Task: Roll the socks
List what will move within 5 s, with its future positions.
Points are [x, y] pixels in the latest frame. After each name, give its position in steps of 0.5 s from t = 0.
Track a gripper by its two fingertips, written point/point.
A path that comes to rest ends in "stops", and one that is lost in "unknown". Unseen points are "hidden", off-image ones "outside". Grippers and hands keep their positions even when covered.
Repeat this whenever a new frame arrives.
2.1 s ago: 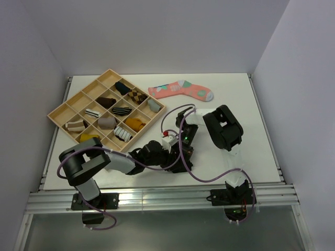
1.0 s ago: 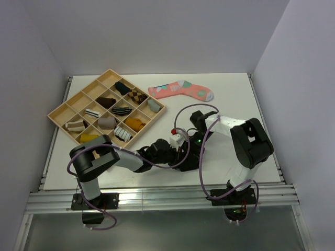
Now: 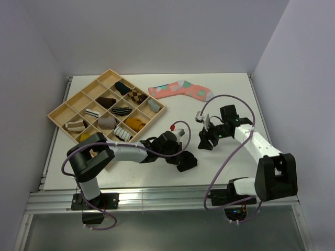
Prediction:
robot's left gripper: [185, 163]/[185, 163] [187, 162]/[187, 162] [187, 163]/[187, 163] [187, 163]/[187, 163] [186, 162]/[187, 162] [177, 154]/[179, 153] [176, 148]/[180, 148] [178, 153]/[183, 156] [183, 155]/[187, 158] [186, 156]/[186, 156] [186, 156]/[186, 156]
robot's right gripper: [198, 147]/[201, 140] [201, 162]/[200, 152] [197, 170]/[194, 159] [193, 170]/[190, 159] [192, 166]/[192, 164] [190, 163]/[189, 161] [189, 160]/[189, 159] [190, 160]/[190, 160] [190, 161]/[190, 160] [191, 160]/[192, 156] [195, 150]/[197, 145]

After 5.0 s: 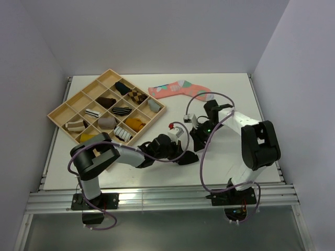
black sock: [187, 158] [187, 157] [188, 157] [188, 158] [188, 159] [188, 159] [187, 159] [185, 156] [183, 153] stops
robot's left gripper: [186, 156]/[186, 156] [186, 155]/[186, 155] [187, 156]/[187, 156] [188, 157]/[188, 157] [188, 157]/[188, 157] [187, 159]/[187, 159] [186, 158]/[186, 158] [172, 147]/[176, 144] [169, 154]/[173, 149] [175, 157]/[179, 150] [181, 156]/[184, 149]
robot's right gripper: [195, 151]/[196, 145] [203, 153]/[204, 145] [202, 161]/[201, 149] [196, 164]/[194, 151] [195, 167]/[192, 155] [194, 165]/[192, 158] [193, 163]/[192, 159] [189, 161]/[189, 158] [186, 157]/[187, 154] stops

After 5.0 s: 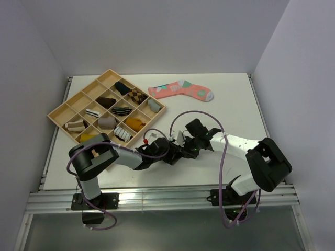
black sock: [182, 152] [182, 153] [173, 149] [152, 138] [116, 145] [108, 148] [109, 148] [109, 148] [107, 147] stops
robot's left gripper: [181, 156]/[184, 149] [182, 154]/[184, 151] [180, 150]/[180, 149] [151, 136]/[151, 135] [111, 145]/[112, 144] [104, 147]/[105, 147] [106, 149]/[106, 148] [104, 152]/[106, 143] [98, 150]/[101, 139] [91, 130]/[96, 120] [137, 113]/[145, 108]
robot's right gripper: [186, 157]/[186, 153] [186, 159]/[187, 156] [187, 161]/[189, 151] [195, 147]/[199, 137] [194, 149]/[198, 139] [194, 150]/[197, 140] [193, 151]/[197, 142] [193, 152]/[196, 143] [193, 153]/[196, 144] [191, 150]/[195, 140] [194, 132]/[201, 123]

